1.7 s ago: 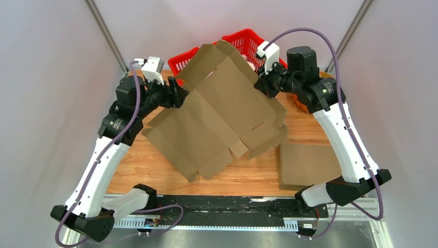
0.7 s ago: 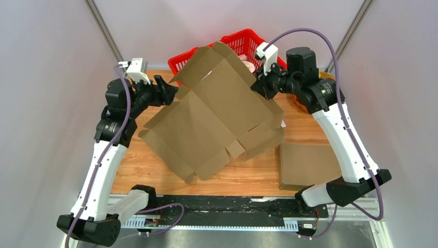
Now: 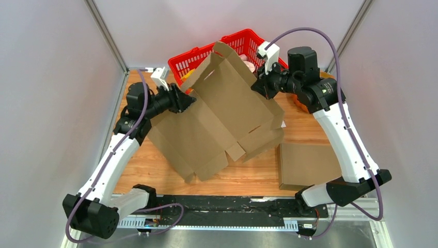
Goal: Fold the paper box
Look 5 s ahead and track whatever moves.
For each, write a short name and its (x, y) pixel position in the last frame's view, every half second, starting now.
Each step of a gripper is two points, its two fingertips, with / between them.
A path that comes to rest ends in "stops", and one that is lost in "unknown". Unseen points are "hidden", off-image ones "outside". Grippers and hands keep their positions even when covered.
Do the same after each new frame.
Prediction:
brown cardboard box blank: (216, 117) (215, 120) (214, 123) (215, 130) (216, 133) (214, 132) (212, 126) (210, 121) (213, 126) stops
robot's left gripper: (191, 97)/(196, 98) (189, 99)/(196, 101) (207, 44)/(207, 44) (221, 58)/(222, 58) (224, 65)/(225, 65) (208, 74)/(223, 80) (189, 87)/(205, 92) (179, 70)/(188, 72) (180, 75)/(190, 77) (192, 52)/(195, 53) (212, 65)/(214, 66)
robot's right gripper: (252, 87)/(252, 87) (251, 89)/(251, 89) (251, 92)/(251, 92) (250, 92)/(250, 92) (249, 96)/(249, 96) (249, 95)/(249, 95) (249, 93)/(249, 93) stops

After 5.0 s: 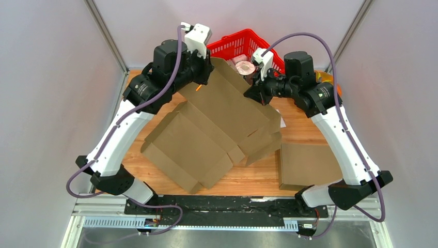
brown cardboard box blank: (213, 127) (213, 127) (213, 129) (216, 129) (236, 132) (236, 144) (227, 148) (224, 147) (226, 145) (228, 155) (221, 159)
robot's left gripper: (211, 65)/(214, 66) (197, 46)/(202, 48) (217, 65)/(219, 65) (213, 77)/(222, 81) (177, 107)/(189, 114) (172, 115)/(184, 121) (162, 117)/(175, 123) (167, 144)/(184, 147) (187, 149)/(187, 149) (195, 168)/(195, 168) (180, 159)/(190, 158)
robot's right gripper: (246, 93)/(246, 93) (246, 93)/(246, 93) (246, 93)/(246, 93) (248, 94)/(248, 94) (268, 97)/(268, 97) (271, 124)/(271, 124) (258, 115)/(258, 115) (254, 114)/(254, 114) (249, 113)/(249, 113) (238, 121)/(238, 121) (233, 117)/(233, 117)

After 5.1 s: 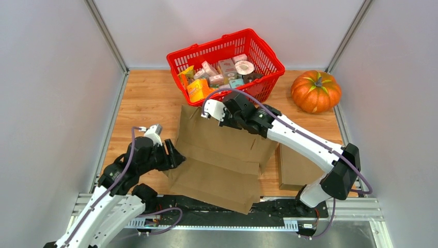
robot's left gripper: (176, 159)/(185, 157) (173, 162)/(185, 159) (172, 133)/(188, 131) (186, 123)/(197, 124) (186, 130)/(196, 133) (168, 120)/(175, 118) (179, 126)/(186, 124) (182, 132)/(189, 130) (177, 130)/(188, 129) (181, 131)/(192, 131) (189, 130)/(195, 131)
robot's right gripper: (233, 116)/(233, 116) (238, 110)/(238, 110) (235, 114)/(235, 114) (233, 115)/(233, 115) (233, 115)/(233, 115) (231, 116)/(231, 116) (229, 118)/(229, 117) (230, 123)/(230, 118) (231, 120)/(231, 120) (229, 121)/(229, 121) (226, 126)/(226, 126)

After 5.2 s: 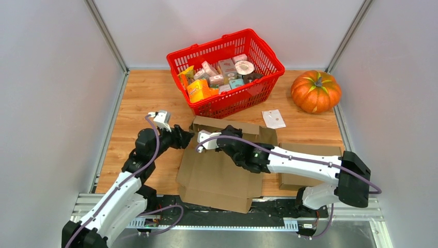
robot's left gripper: (183, 130)/(193, 133) (183, 134)/(193, 136) (184, 137)/(194, 139) (192, 132)/(195, 133) (190, 128)/(190, 128) (191, 129)/(191, 129) (187, 133)/(187, 133) (186, 134)/(186, 134) (185, 134)/(185, 134) (183, 136)/(183, 136) (182, 136)/(182, 136)
robot's right gripper: (229, 127)/(229, 127) (228, 130)/(228, 130) (227, 130)/(227, 130) (224, 131)/(224, 131) (222, 132)/(222, 132) (225, 151)/(234, 133) (247, 125)/(264, 126) (242, 128)/(243, 128) (239, 124)/(247, 129) (253, 156)/(253, 156) (253, 148)/(253, 148)

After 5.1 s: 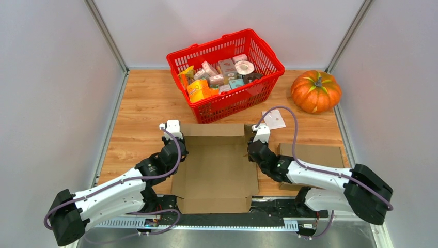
robot's left gripper: (182, 136)/(182, 136) (182, 136)/(182, 136) (182, 136)/(182, 136) (182, 136)/(182, 136) (181, 136)/(181, 136) (181, 137)/(181, 137) (173, 140)/(184, 140) (216, 155)/(217, 156) (253, 165)/(253, 165) (246, 169)/(246, 169) (244, 168)/(244, 168)
robot's right gripper: (251, 147)/(251, 147) (243, 151)/(243, 151) (258, 150)/(258, 150) (244, 148)/(244, 148) (237, 146)/(237, 146) (253, 152)/(259, 151) (253, 170)/(253, 170) (259, 147)/(270, 148) (265, 138)/(273, 139) (254, 144)/(266, 142) (253, 143)/(255, 142)

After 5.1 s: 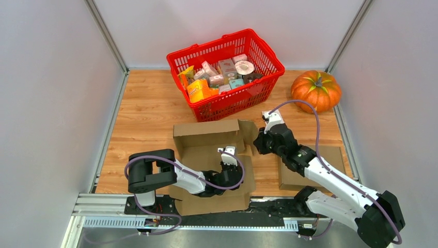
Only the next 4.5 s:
robot's left gripper: (244, 168)/(244, 168) (244, 168)/(244, 168) (241, 168)/(241, 168) (239, 169)/(239, 169) (238, 170)/(238, 170) (238, 170)/(238, 170) (238, 170)/(238, 170) (238, 169)/(238, 169) (239, 171)/(240, 171) (197, 156)/(200, 157)
robot's right gripper: (254, 142)/(254, 142) (247, 149)/(247, 149) (237, 152)/(243, 151) (260, 135)/(279, 133) (247, 140)/(258, 133) (233, 147)/(241, 135) (225, 146)/(229, 139) (222, 137)/(223, 136) (231, 134)/(231, 134) (235, 136)/(239, 134)

